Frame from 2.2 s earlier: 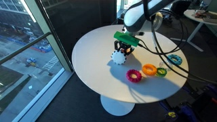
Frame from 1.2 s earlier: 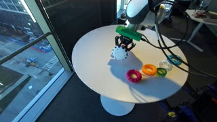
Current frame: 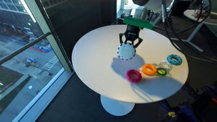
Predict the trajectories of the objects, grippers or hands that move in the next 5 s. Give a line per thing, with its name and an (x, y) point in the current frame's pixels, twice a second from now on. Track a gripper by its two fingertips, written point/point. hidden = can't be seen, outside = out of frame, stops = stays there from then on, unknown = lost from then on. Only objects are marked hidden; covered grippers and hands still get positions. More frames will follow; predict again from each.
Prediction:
orange stacking post with black-and-white base: (127, 49) (130, 50) (131, 49) (130, 48) (128, 45) (128, 42) (129, 39) (131, 40) (134, 44) (136, 48) (138, 52)
gripper: (129, 53)/(124, 51) (132, 54)/(126, 53) (133, 54)/(127, 53) (132, 51)/(126, 50) (130, 48)/(125, 47) (129, 44)/(124, 43) (131, 40)/(126, 39) (133, 40)/(128, 39) (136, 44)/(131, 43) (138, 49)/(133, 49) (140, 53)/(135, 52)

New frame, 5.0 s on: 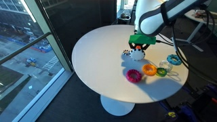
orange stacking post with black-and-white base: (138, 52) (138, 53) (138, 53) (138, 53) (138, 53) (138, 53) (138, 53) (137, 53) (136, 52) (135, 50) (136, 46)
gripper: (140, 53)/(135, 52) (143, 54)/(134, 53) (145, 53)/(133, 52) (145, 49)/(133, 47) (146, 46)/(134, 44) (144, 47)/(133, 45) (143, 48)/(132, 46) (143, 50)/(132, 48) (139, 50)/(134, 50) (139, 48)/(134, 47) (139, 44)/(134, 43)

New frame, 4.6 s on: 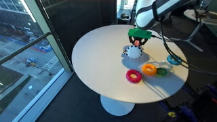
orange stacking post with black-and-white base: (135, 49) (136, 45) (136, 41) (136, 39) (137, 38) (138, 37) (138, 36) (139, 36) (138, 37) stops
gripper: (139, 48)/(134, 47) (139, 43)/(134, 42) (140, 39)/(135, 38) (141, 35)/(136, 34) (142, 33)/(137, 32) (143, 31)/(138, 31) (144, 31)/(139, 30) (144, 30)/(139, 29) (143, 30)/(139, 29) stops

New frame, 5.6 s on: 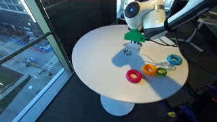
orange stacking post with black-and-white base: (137, 38) (137, 38) (137, 39) (137, 39) (137, 40) (137, 40) (136, 40) (136, 41) (138, 43) stops
gripper: (141, 32)/(137, 31) (141, 32)/(136, 31) (141, 32)/(136, 32) (141, 33)/(136, 32) (140, 34)/(136, 33) (140, 34)/(135, 33) (140, 33)/(135, 33) (139, 33)/(135, 33) (142, 36)/(131, 36) (141, 38)/(130, 37) (144, 41)/(132, 40)

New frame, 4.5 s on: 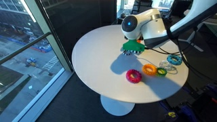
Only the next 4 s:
gripper: (141, 38)/(130, 38) (144, 41)/(132, 41) (145, 43)/(132, 43) (149, 43)/(136, 45) (156, 38)/(141, 40) (158, 28)/(142, 29) (160, 22)/(144, 23) (162, 22)/(146, 24) (162, 22)/(146, 25)

